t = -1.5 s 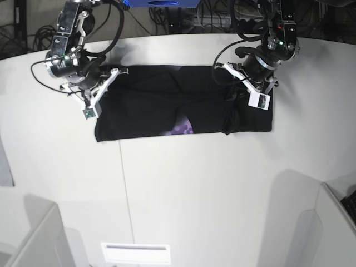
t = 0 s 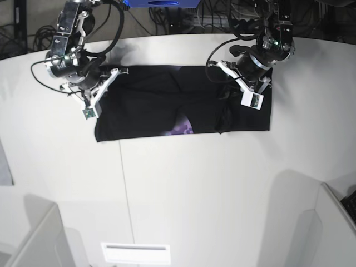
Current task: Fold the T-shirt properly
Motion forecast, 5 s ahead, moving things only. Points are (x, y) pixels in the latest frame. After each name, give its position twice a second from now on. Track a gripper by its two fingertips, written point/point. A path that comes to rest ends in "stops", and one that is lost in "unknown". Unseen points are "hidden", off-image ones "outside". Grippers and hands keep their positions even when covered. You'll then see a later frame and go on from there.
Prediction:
robot's left gripper: (219, 98)/(218, 97) (229, 101)/(207, 94) (226, 103)/(200, 96) (222, 107)/(197, 100) (222, 109)/(197, 102) (212, 115)/(209, 114) (213, 99)/(213, 98) (205, 103)/(205, 103) (286, 107)/(285, 107) (323, 85)/(323, 85) (316, 85)/(316, 85)
robot's right gripper: (109, 98)/(109, 98) (109, 98)/(109, 98) (109, 98)/(109, 98) (110, 99)/(110, 99) (109, 100)/(109, 100) (109, 104)/(109, 104) (109, 107)/(109, 107) (108, 105)/(108, 105) (109, 114)/(106, 114) (98, 119)/(83, 115) (102, 117)/(89, 111)

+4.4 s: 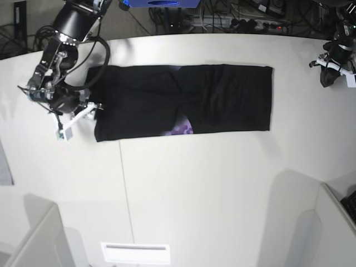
black T-shirt with sun print: (182, 101) (182, 101) (182, 101) (182, 101) (182, 100) (175, 100) (172, 100) (180, 101) (188, 101) (200, 101) (206, 101)
robot's left gripper: (323, 88)/(323, 88) (320, 84)/(320, 84) (297, 90)/(296, 90) (294, 91)/(294, 91) (295, 91)/(295, 91) (293, 90)/(293, 90) (273, 92)/(273, 92) (259, 92)/(259, 92) (259, 92)/(259, 92) (248, 92)/(248, 92) (246, 91)/(246, 91)
robot's right gripper: (100, 122)/(83, 118) (103, 118)/(89, 112) (111, 111)/(98, 106) (116, 111)/(102, 107) (119, 107)/(109, 102) (109, 105)/(107, 104) (96, 115)/(95, 114) (122, 119)/(120, 118) (148, 113)/(146, 112) (181, 110)/(178, 110) (200, 113)/(198, 113)

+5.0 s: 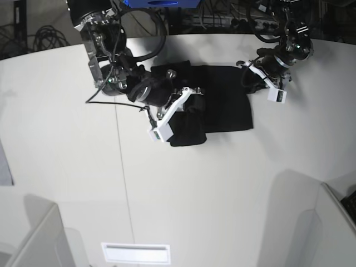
robot's left gripper: (246, 91)/(246, 91) (255, 91)/(255, 91) (258, 92)/(258, 92) (262, 92)/(262, 92) (262, 91)/(262, 91) (293, 88)/(293, 88) (295, 87)/(295, 87) (294, 83)/(294, 83) (304, 83)/(304, 83) (314, 81)/(314, 81) (329, 78)/(329, 78)
robot's right gripper: (200, 113)/(198, 113) (205, 121)/(203, 121) (221, 116)/(218, 116) (224, 116)/(221, 116) (231, 112)/(229, 113) (234, 113)/(231, 114) (238, 105)/(235, 106) (238, 106)/(235, 106) (250, 106)/(235, 108) (234, 123)/(234, 123) (209, 104)/(209, 104)

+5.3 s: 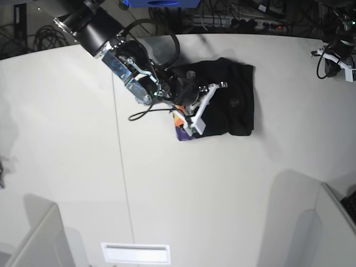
black T-shirt with sun print: (213, 99) (215, 97) (215, 97) (215, 97) (215, 97) (215, 97) (217, 96) (227, 95) (214, 93) (200, 95) (192, 96)
robot's left gripper: (328, 77)/(328, 77) (328, 77)/(328, 77) (301, 92)/(301, 92) (292, 104)/(265, 100) (273, 99)/(250, 98) (254, 102)/(231, 102) (244, 99)/(240, 99) (257, 99)/(254, 99) (235, 109)/(232, 107) (215, 119)/(213, 116) (203, 127)/(202, 123)
robot's right gripper: (214, 102)/(214, 102) (256, 90)/(256, 90) (218, 117)/(218, 117) (167, 118)/(167, 118) (167, 118)/(167, 118) (167, 113)/(167, 113) (166, 113)/(166, 113) (127, 121)/(127, 121) (111, 111)/(111, 111) (93, 97)/(92, 97) (93, 96)/(93, 96)

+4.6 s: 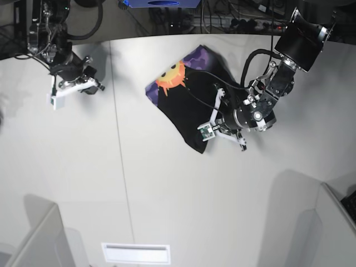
black T-shirt with sun print: (197, 96) (191, 96) (184, 98) (181, 96) (180, 95) (181, 98) (181, 101) stops
robot's left gripper: (212, 121)/(210, 117) (197, 125)/(197, 121) (181, 127)/(182, 123) (175, 124)/(175, 120) (176, 124)/(176, 120) (176, 126)/(177, 122) (174, 153)/(177, 122) (179, 154)/(178, 151) (199, 115)/(199, 115) (227, 95)/(227, 95) (246, 63)/(246, 62)
robot's right gripper: (93, 96)/(93, 96) (93, 93)/(93, 93) (99, 86)/(99, 86) (101, 80)/(101, 80) (102, 80)/(101, 80) (101, 80)/(101, 80) (101, 81)/(101, 81) (96, 89)/(96, 89) (113, 71)/(112, 71) (111, 54)/(111, 54) (93, 30)/(92, 30)

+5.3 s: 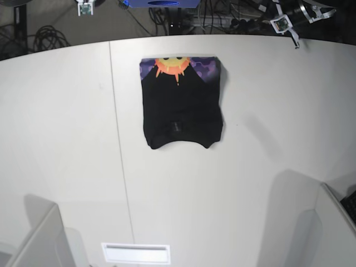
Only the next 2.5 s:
robot's left gripper: (250, 32)/(250, 32) outside outside outside (220, 19)/(220, 19) (216, 20)/(215, 20)
robot's right gripper: (95, 6)/(95, 6) outside outside (113, 0)/(113, 0) (118, 9)/(118, 9) (124, 11)/(124, 11)

